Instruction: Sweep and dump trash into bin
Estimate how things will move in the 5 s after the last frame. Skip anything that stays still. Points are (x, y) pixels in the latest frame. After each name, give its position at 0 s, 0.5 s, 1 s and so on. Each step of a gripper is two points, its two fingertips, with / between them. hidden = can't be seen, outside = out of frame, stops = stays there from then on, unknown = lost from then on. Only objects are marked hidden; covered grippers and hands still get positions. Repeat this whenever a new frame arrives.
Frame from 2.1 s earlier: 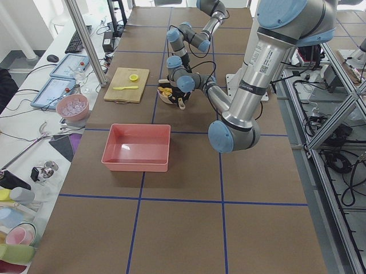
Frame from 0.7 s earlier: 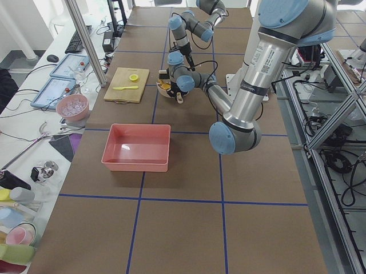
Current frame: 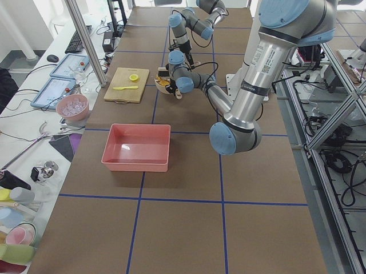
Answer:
beige dustpan: (168, 87) (166, 85) (164, 83) (160, 75) (147, 73) (134, 72) (131, 85) (135, 100) (142, 115) (150, 127) (158, 134)
hand brush with black bristles: (172, 70) (172, 62) (172, 53) (170, 42) (166, 33) (163, 24) (172, 23) (177, 24) (181, 26) (181, 29) (177, 32)
yellow corn cob: (169, 82) (169, 80) (168, 78) (165, 70) (155, 68) (145, 67) (144, 78) (147, 91) (151, 105) (156, 115) (161, 121)
knobbly toy ginger root: (158, 79) (157, 77) (156, 74) (153, 66) (142, 62) (131, 60) (130, 72) (132, 88) (136, 105) (141, 118) (147, 126)
orange-brown oval food piece: (164, 83) (162, 81) (161, 79) (158, 72) (146, 70) (134, 69) (131, 83) (135, 99) (142, 116) (148, 129) (155, 136)
robot's left gripper: (175, 95)/(180, 94) (172, 92)/(177, 91) (172, 91)/(177, 90) (170, 84)/(175, 83) (163, 81)/(168, 79) (147, 83)/(153, 81) (144, 96)/(150, 93) (158, 109)/(163, 105) (165, 122)/(170, 118) (174, 136)/(177, 131) (180, 133)/(182, 127)
robot's right gripper: (194, 69)/(194, 68) (195, 64)/(194, 62) (194, 53)/(193, 52) (189, 41)/(188, 39) (182, 27)/(181, 25) (179, 24)/(179, 22) (189, 24)/(189, 22) (194, 24)/(194, 22) (197, 25)/(198, 23) (196, 29)/(196, 27) (192, 33)/(192, 31)

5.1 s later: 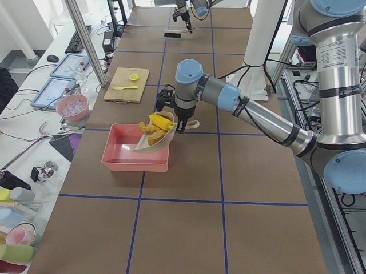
beige dustpan: (159, 135) (167, 134) (175, 133) (172, 126) (169, 119) (168, 110) (172, 97) (178, 88) (188, 85) (195, 86) (199, 92)
yellow corn cob: (162, 122) (150, 136) (139, 150) (137, 150) (135, 151) stops
knobbly toy ginger root: (148, 127) (149, 142) (151, 156) (153, 155) (154, 154) stops
orange-brown oval food piece: (156, 137) (145, 149) (134, 159) stops
robot's left gripper: (181, 133)/(183, 127) (188, 132)/(189, 125) (193, 126)/(193, 120) (194, 125)/(193, 119) (193, 118)/(194, 112) (185, 108)/(187, 102) (183, 98)/(188, 95) (187, 91)/(192, 90) (194, 89)/(199, 88) (198, 92)/(203, 92) (202, 99)/(207, 99)
robot's right gripper: (192, 33)/(192, 31) (192, 34)/(191, 32) (192, 35)/(191, 33) (191, 36)/(191, 32) (189, 34)/(188, 29) (179, 22)/(179, 16) (183, 7)/(183, 1) stops

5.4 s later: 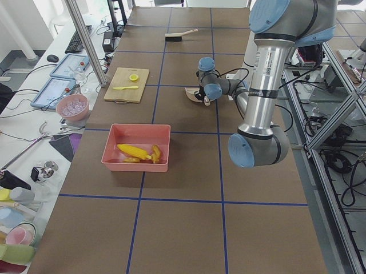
robot's left gripper: (203, 102)/(208, 102) (201, 102)/(210, 101) (198, 100)/(212, 99) (182, 99)/(197, 96) (161, 107)/(176, 100) (156, 137)/(168, 124) (170, 176)/(175, 157) (180, 195)/(181, 174) (181, 203)/(181, 181) stops

